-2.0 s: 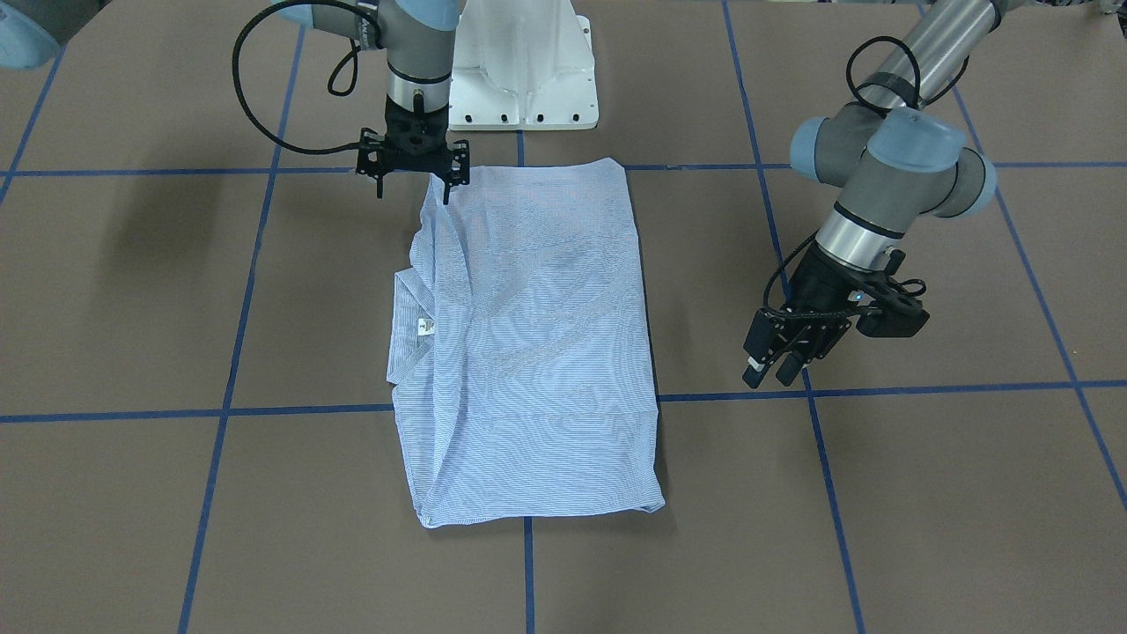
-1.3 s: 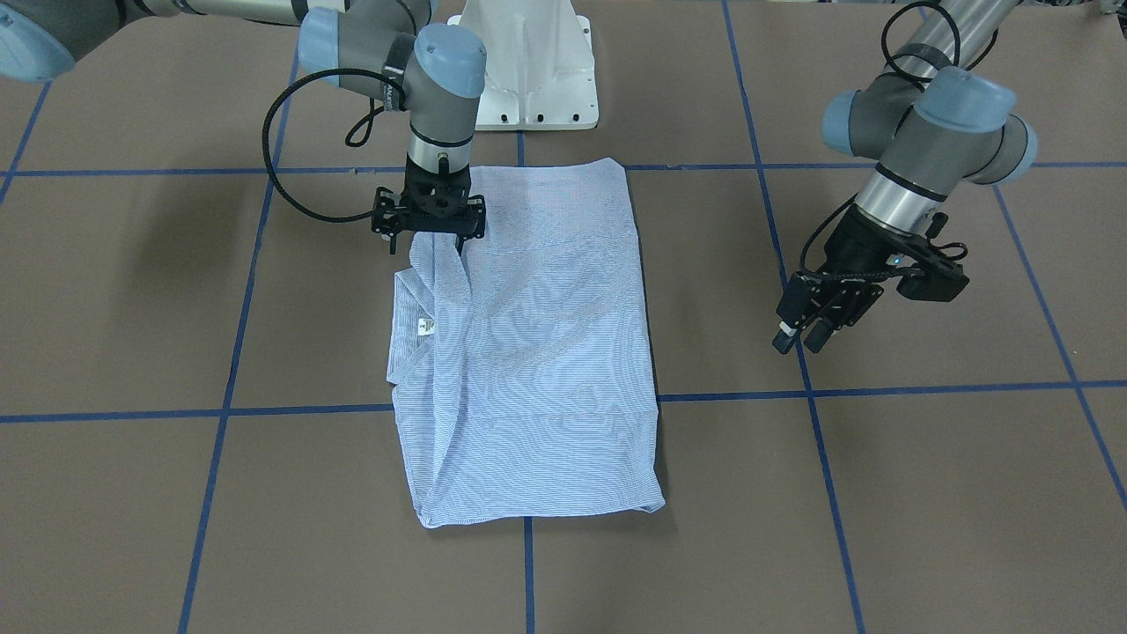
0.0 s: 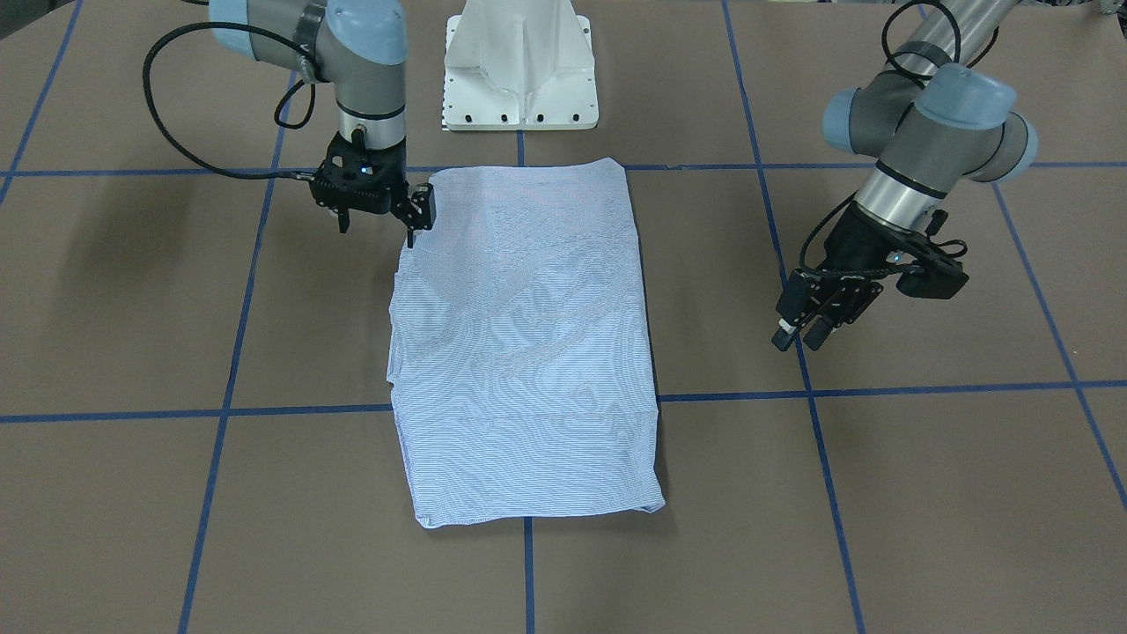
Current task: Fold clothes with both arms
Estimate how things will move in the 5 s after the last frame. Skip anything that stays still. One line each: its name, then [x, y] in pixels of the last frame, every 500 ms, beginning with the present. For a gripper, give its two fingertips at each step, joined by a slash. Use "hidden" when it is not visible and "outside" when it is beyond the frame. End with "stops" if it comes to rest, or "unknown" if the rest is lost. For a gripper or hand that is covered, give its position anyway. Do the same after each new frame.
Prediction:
robot's left gripper: [807, 348]/[778, 348] [806, 349]/[777, 349] [805, 348]/[776, 349] [805, 348]/[776, 349] [806, 349]/[777, 349] [807, 349]/[778, 350] [807, 349]/[778, 350] [775, 334]/[750, 337] [676, 243]/[655, 247] [636, 188]/[615, 194] [624, 172]/[605, 178]
robot's right gripper: [410, 244]/[349, 231] [452, 211]/[411, 183] [466, 196]/[437, 165] [468, 204]/[445, 171] [467, 208]/[445, 175] [463, 208]/[448, 183] [460, 193]/[459, 192] [461, 187]/[460, 185] stops

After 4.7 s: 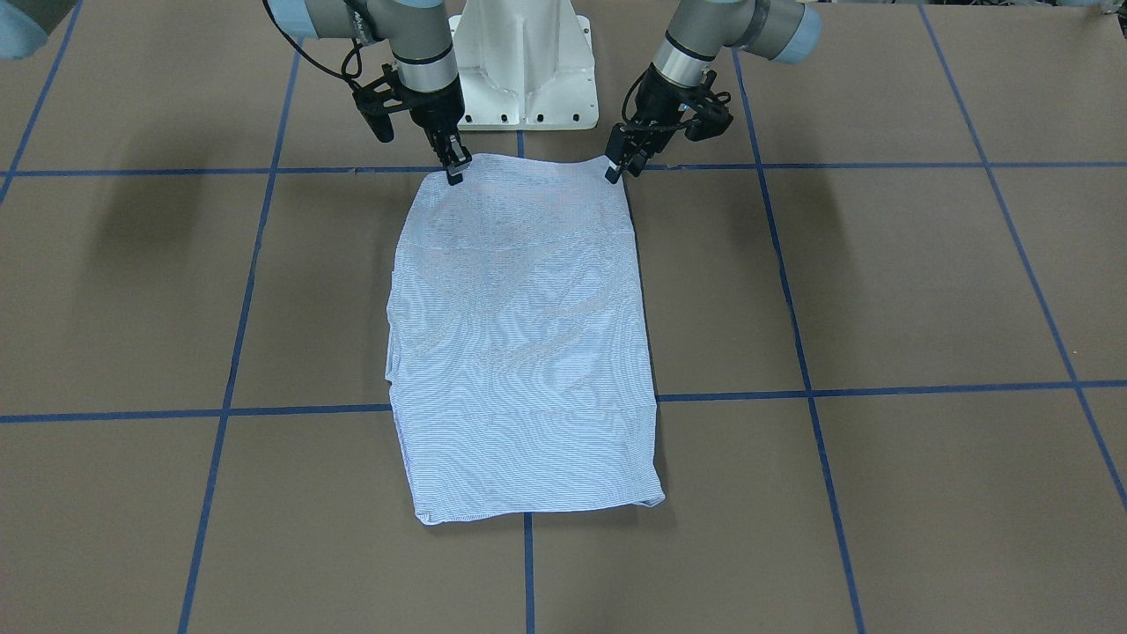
light blue striped shirt: [525, 342] [524, 338] [523, 335] [522, 338] [521, 350] [520, 365] [522, 385] [524, 405] [525, 414] stops
robot's left gripper: [630, 177]/[608, 183] [618, 172]/[604, 176] [605, 170]/[605, 170] [596, 143]/[596, 144] [612, 192]/[612, 192] [637, 287]/[637, 287] [647, 386]/[647, 386] [685, 470]/[678, 475] [739, 491]/[710, 514] [804, 454]/[766, 461] [992, 419]/[942, 405]
robot's right gripper: [456, 183]/[455, 182] [456, 182]/[455, 181] [455, 181]/[454, 180] [451, 161]/[450, 160] [433, 189]/[433, 188] [445, 288]/[444, 286] [455, 390]/[454, 388] [454, 473]/[446, 462] [431, 530]/[393, 481] [351, 502]/[299, 456] [168, 448]/[100, 427]

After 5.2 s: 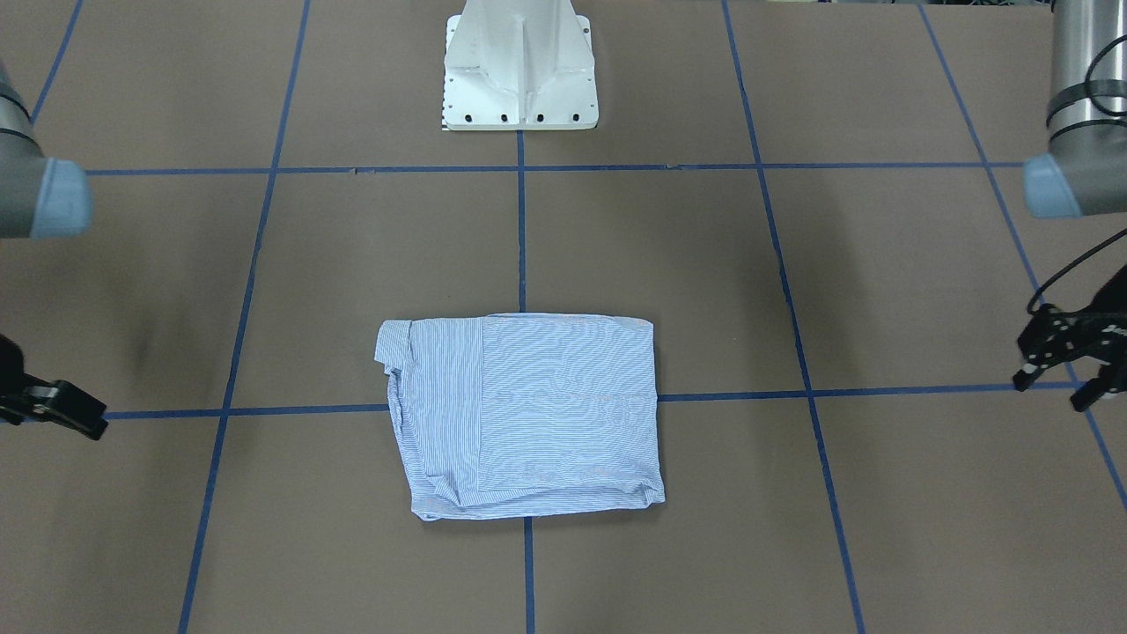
robot's left gripper: [1067, 407]/[1014, 388] outside outside outside outside outside outside stops
robot's right gripper: [103, 432]/[30, 419] outside outside outside outside outside outside outside outside outside outside

